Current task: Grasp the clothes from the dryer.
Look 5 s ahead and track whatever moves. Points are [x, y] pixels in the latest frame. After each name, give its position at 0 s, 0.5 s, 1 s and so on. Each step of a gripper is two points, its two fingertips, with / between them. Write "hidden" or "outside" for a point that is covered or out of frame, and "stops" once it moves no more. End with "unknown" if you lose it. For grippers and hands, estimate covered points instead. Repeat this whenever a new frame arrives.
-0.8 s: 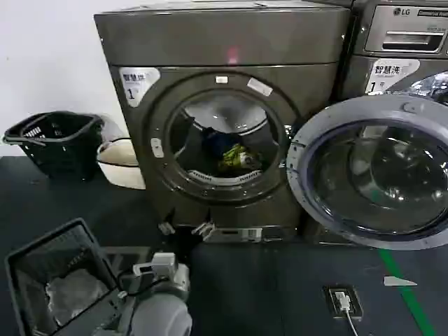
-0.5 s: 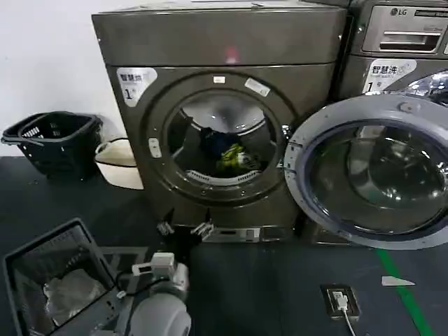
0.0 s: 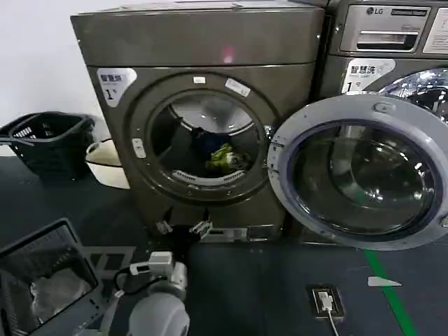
yellow patterned garment: [227, 158] [218, 158] [214, 158] [214, 160] [213, 165] [213, 173] [213, 181] [213, 191] [211, 201] [209, 213] [208, 223]

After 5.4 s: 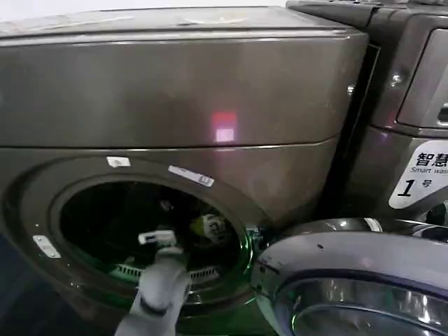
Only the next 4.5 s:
yellow patterned garment: [208, 223] [208, 223] [208, 223] [208, 223] [208, 223] [208, 223] [206, 220] [201, 208] [197, 205] [196, 204]
robot gripper: [170, 189]/[201, 189] [172, 186]/[200, 187] [174, 183]/[199, 185] [178, 186]/[200, 188] [184, 196]/[206, 199] [190, 200]/[200, 201] [190, 190]/[195, 192] [185, 181]/[190, 182] stops

